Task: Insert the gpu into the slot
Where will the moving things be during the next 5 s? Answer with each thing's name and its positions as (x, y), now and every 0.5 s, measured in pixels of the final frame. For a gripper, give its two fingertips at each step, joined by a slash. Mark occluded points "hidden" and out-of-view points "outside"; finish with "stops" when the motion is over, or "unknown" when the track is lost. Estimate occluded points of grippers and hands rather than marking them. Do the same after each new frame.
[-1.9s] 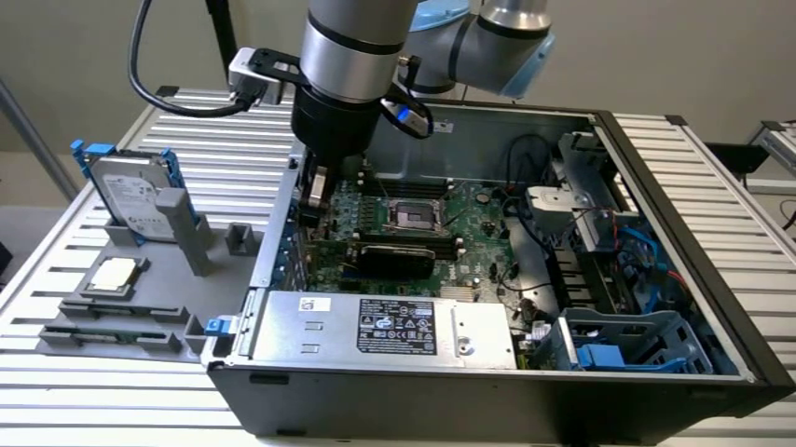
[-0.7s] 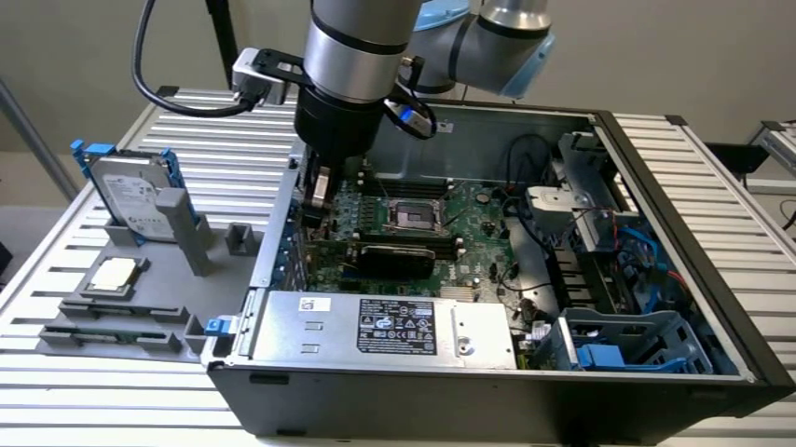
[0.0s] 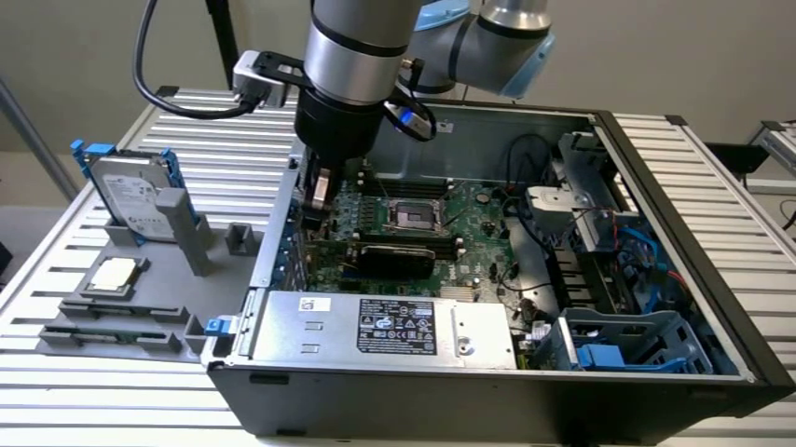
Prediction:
gripper: (312, 224)/(312, 225) (312, 224)/(312, 224) (311, 223)/(311, 223) (309, 223)/(309, 223) (308, 223)/(308, 223) (307, 224)/(306, 224) (307, 224)/(307, 224) (314, 223)/(314, 223) (324, 228)/(324, 228) (339, 232)/(339, 232) (353, 232)/(353, 232)

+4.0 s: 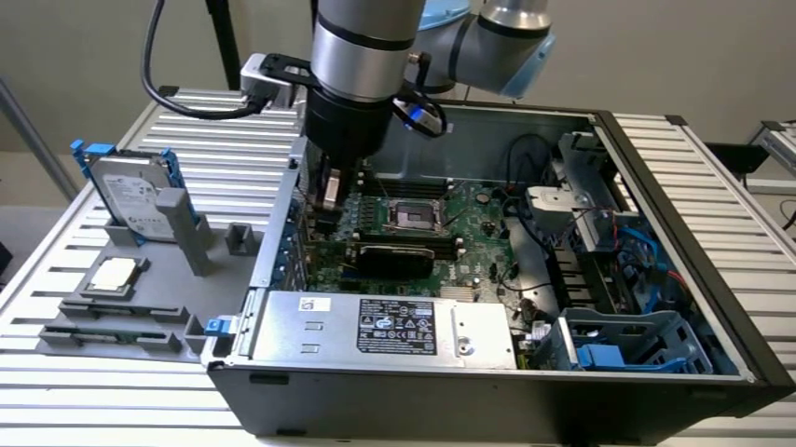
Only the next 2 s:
gripper: (324, 228)/(324, 228) (339, 232)/(339, 232) (353, 232)/(353, 232) (366, 230)/(366, 230) (378, 228)/(378, 229)

